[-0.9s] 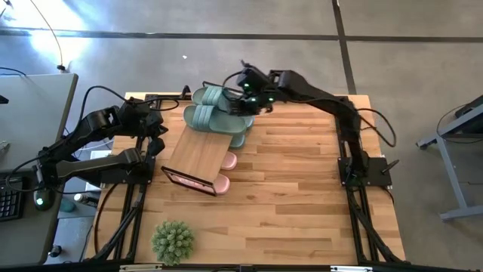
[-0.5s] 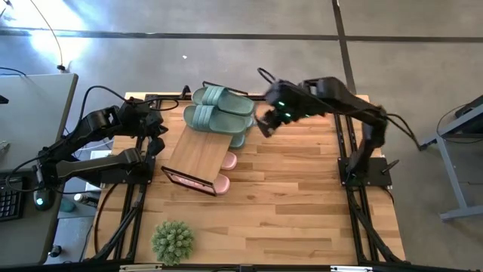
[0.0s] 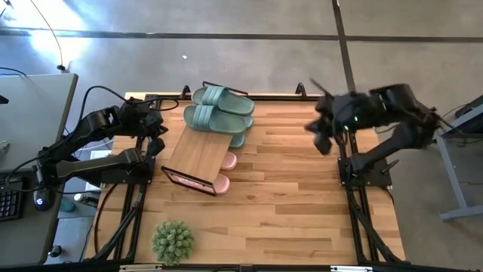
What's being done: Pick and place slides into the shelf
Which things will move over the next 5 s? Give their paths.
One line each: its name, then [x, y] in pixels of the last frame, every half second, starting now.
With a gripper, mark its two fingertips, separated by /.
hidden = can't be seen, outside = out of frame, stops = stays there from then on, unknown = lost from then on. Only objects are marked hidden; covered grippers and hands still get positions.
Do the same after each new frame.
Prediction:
robot's left gripper: [168, 130]/[168, 130] [170, 128]/[170, 128] [181, 119]/[181, 119] [186, 110]/[186, 110] [185, 100]/[185, 100] [185, 100]/[185, 100] [185, 101]/[185, 101] [160, 96]/[160, 96] [123, 112]/[123, 112] [118, 117]/[118, 117] [141, 105]/[141, 105]
robot's right gripper: [303, 127]/[303, 127] [286, 184]/[286, 184] [317, 130]/[317, 130] [355, 117]/[355, 117] [380, 111]/[380, 111] [356, 124]/[356, 124] [328, 141]/[328, 141] [321, 142]/[321, 142] [316, 143]/[316, 143] [314, 141]/[314, 141] [312, 142]/[312, 142]

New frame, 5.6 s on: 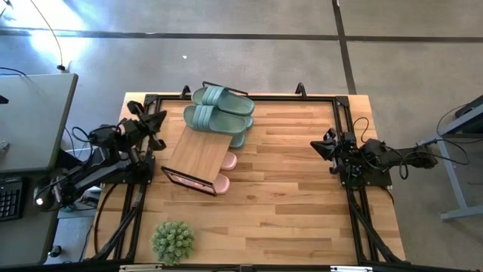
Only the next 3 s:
robot's left gripper: [167, 112]/[167, 112] [175, 116]/[175, 116] [179, 120]/[179, 120] [185, 129]/[185, 129] stops

